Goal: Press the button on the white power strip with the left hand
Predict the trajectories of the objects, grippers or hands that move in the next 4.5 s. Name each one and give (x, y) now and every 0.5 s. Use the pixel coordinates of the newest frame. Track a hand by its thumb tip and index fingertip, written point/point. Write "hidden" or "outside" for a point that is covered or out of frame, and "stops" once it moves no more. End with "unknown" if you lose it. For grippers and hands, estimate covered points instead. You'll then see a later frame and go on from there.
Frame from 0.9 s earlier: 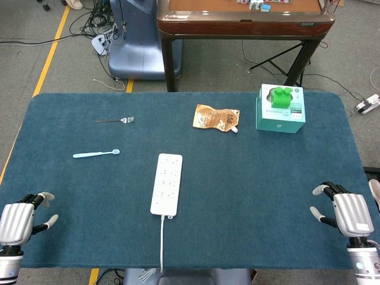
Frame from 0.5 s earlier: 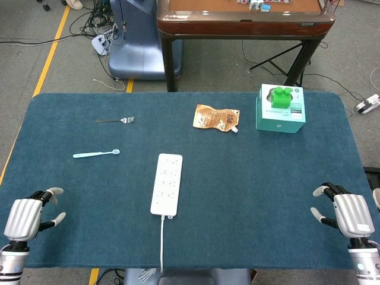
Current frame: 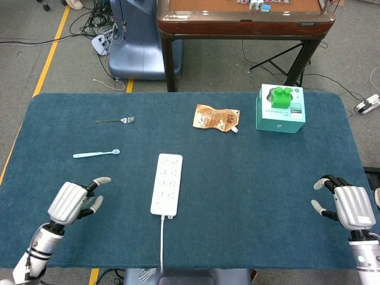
left robot hand: (102, 197)/(110, 180) (133, 205)/(148, 192) (156, 211)/(173, 200) (161, 214)/(177, 202) (155, 214)/(169, 204) (153, 211)/(166, 203) (153, 212)/(165, 203) (139, 202)/(153, 192) (95, 192)/(107, 183) (59, 190)/(68, 181)

